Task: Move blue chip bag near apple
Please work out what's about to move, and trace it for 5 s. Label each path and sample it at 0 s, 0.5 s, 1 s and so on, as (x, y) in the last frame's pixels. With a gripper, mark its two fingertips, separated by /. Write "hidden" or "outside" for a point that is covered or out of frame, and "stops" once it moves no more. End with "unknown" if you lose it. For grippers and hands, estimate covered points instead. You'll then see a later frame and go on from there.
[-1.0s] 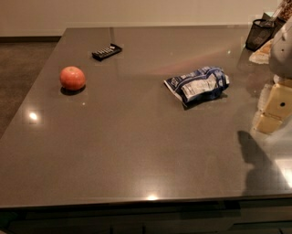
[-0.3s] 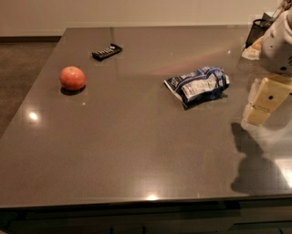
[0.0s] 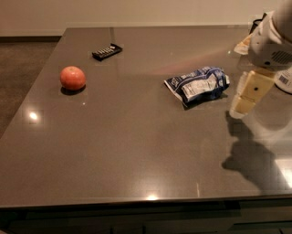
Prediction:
blue chip bag: (198, 85) (198, 85) (198, 85) (198, 85) (198, 85) (195, 85) (178, 85) (145, 83) (116, 84) (106, 86) (105, 88)
robot gripper: (236, 116)/(235, 102) (225, 106)/(224, 93) (216, 102)/(216, 89) (209, 101)/(210, 86) (205, 97)/(205, 86) (201, 94)/(202, 87) (186, 90)/(186, 85) (154, 88)/(155, 83) (126, 89)/(127, 84) (116, 91)/(117, 86) (114, 94)/(115, 85)

